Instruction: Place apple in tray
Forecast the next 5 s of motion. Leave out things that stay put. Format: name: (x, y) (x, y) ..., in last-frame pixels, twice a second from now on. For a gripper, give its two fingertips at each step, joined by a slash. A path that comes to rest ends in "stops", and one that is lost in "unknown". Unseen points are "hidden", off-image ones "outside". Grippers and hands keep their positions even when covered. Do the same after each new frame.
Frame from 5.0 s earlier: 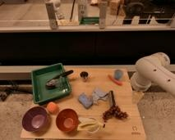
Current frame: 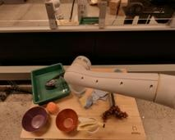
robot's right gripper: (84, 104)/(72, 87) (80, 104)/(66, 89) (75, 104)/(59, 91) (70, 103)/(53, 92) (66, 102)/(48, 94) (63, 101)/(44, 95) (61, 100)/(43, 95) (61, 99)/(42, 96) (61, 101)/(42, 99) (62, 102)/(43, 102) (62, 99)/(42, 100)

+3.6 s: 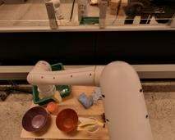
orange-red apple: (52, 108) (52, 108) (52, 108) (52, 108) (52, 106) (51, 105) (51, 104) (51, 103) (50, 101) (50, 100) (49, 99)
robot's right gripper: (61, 100)/(42, 97) (61, 101)/(43, 100) (62, 101)/(43, 101) (62, 100)/(42, 100) (63, 101)/(44, 103) (64, 103)/(45, 105) (64, 104)/(47, 106) (58, 104)/(52, 105) (55, 101)/(53, 101) (56, 99)/(47, 100) (52, 97)/(48, 98)

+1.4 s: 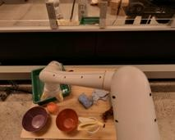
orange-red apple: (52, 108) (52, 107) (52, 105) (51, 104) (51, 103) (50, 102) (50, 100) (49, 99) (49, 98) (48, 97) (48, 95)
robot's right gripper: (62, 99)/(42, 100) (63, 101)/(44, 102) (64, 102)/(45, 105) (64, 104)/(46, 106) (59, 104)/(51, 105) (55, 101)/(53, 101) (56, 99)/(49, 100) (53, 98)/(48, 98) (51, 96)/(46, 96) (49, 94)/(45, 95) (48, 92)/(46, 93)

